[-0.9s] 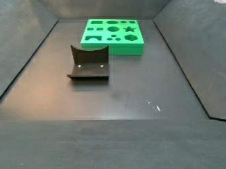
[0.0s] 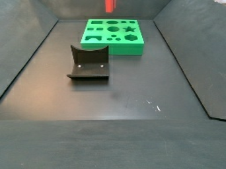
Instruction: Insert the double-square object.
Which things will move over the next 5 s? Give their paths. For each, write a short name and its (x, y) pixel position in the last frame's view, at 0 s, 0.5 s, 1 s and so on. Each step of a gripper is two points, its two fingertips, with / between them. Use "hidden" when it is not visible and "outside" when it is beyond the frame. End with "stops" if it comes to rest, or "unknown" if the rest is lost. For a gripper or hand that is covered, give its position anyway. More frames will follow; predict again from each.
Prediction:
red double-square peg: (110, 0) (106, 0) (103, 0) (99, 0) (96, 5) (92, 9) (92, 10) (94, 10) (92, 13) (93, 18) (93, 21)
robot gripper: outside outside outside outside outside (89, 1)/(90, 0) (90, 1)/(91, 0) (93, 1)/(94, 0) (92, 4)/(92, 2) (92, 10)/(93, 7) (93, 14)/(93, 11)

